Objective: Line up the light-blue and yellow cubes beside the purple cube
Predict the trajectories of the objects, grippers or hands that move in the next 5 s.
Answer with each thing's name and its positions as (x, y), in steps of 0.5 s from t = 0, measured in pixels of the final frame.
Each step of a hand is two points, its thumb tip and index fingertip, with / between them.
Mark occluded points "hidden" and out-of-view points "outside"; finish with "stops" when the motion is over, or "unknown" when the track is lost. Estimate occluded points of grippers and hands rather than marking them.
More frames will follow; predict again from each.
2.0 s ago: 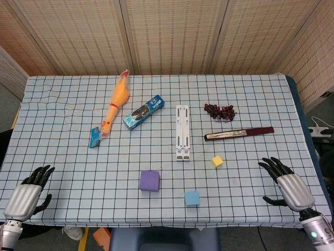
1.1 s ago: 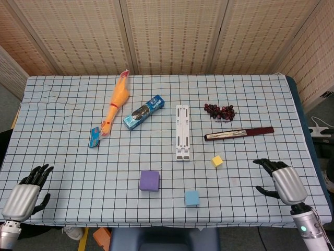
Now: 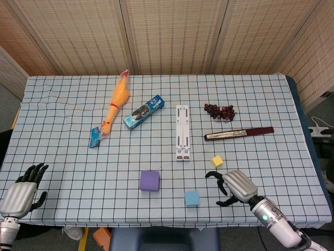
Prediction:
left robot hand: (45, 192)/(48, 165) (33, 186)/(33, 159) (33, 188)/(32, 161) (29, 187)/(27, 160) stops
right robot hand: (217, 203)/(206, 177) (209, 207)/(199, 184) (204, 210)/(196, 189) (203, 211)/(197, 193) (202, 209)/(197, 194) (201, 207)/(198, 195) (200, 206)/(198, 194) (200, 203)/(201, 191) (200, 207)/(194, 187) (199, 207)/(193, 189) (198, 205)/(195, 191)

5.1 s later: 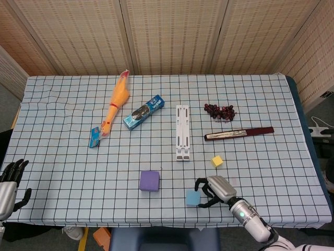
light-blue cube: (193, 198) (189, 186) (180, 182) (173, 181) (169, 181) (167, 181) (165, 182) stops
left robot hand: (30, 189)/(28, 161) (30, 189)/(29, 161) (30, 189)/(29, 161) (27, 188)/(25, 160) (23, 188)/(18, 160) (22, 189)/(17, 161) (22, 190)/(17, 161) (23, 190)/(18, 161) (23, 190)/(19, 162) (25, 190)/(20, 162) (25, 191)/(21, 162)
right robot hand: (198, 205)/(196, 191) (194, 194)/(193, 179) (185, 189)/(183, 175) (178, 187)/(176, 174) (174, 187)/(172, 174) (172, 187)/(170, 174) (170, 188)/(168, 175) (170, 188)/(166, 172) (174, 186)/(166, 166) (178, 180)/(173, 171) (178, 176)/(175, 179)

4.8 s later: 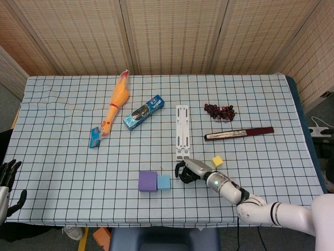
yellow cube: (217, 161) (217, 161) (217, 161) (217, 161) (217, 161) (217, 161) (217, 162) (219, 163) (219, 164) (215, 164) (201, 168)
right robot hand: (180, 176)/(176, 177) (177, 177)/(172, 181) (175, 177)/(169, 181) (181, 176)/(174, 169) (201, 171)/(193, 149) (218, 171)/(209, 147) (221, 173)/(216, 157) (222, 173)/(217, 158) (223, 170)/(220, 159) (218, 168)/(216, 159) (206, 173)/(204, 163)

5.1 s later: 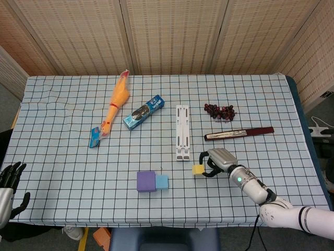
yellow cube: (198, 169) (186, 179) (183, 180) (179, 182) (176, 181) stops
right robot hand: (203, 174)/(201, 164) (191, 182)/(188, 173) (188, 184)/(185, 175) (184, 185)/(182, 176) (181, 185)/(178, 176) (180, 185)/(177, 176) (180, 186)/(175, 176) (182, 188)/(175, 174) (189, 185)/(184, 174) (188, 183)/(185, 180) (186, 185)/(183, 182)

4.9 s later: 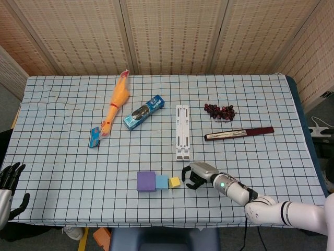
left robot hand: (28, 193)/(25, 165) (28, 193)/(26, 165) (28, 193)/(26, 165) (29, 194)/(26, 165) (29, 194)/(27, 165) (30, 194)/(28, 165) (30, 194)/(28, 165) (30, 194)/(28, 165) (30, 194)/(29, 165) (32, 194)/(30, 165) (34, 192)/(33, 163)
right robot hand: (186, 185)/(183, 181) (185, 185)/(182, 182) (183, 186)/(179, 182) (183, 186)/(179, 182) (182, 186)/(178, 183) (185, 186)/(180, 182) (183, 187)/(178, 182) (182, 187)/(176, 182) (183, 188)/(177, 183) (197, 183)/(192, 175) (235, 166)/(232, 150)

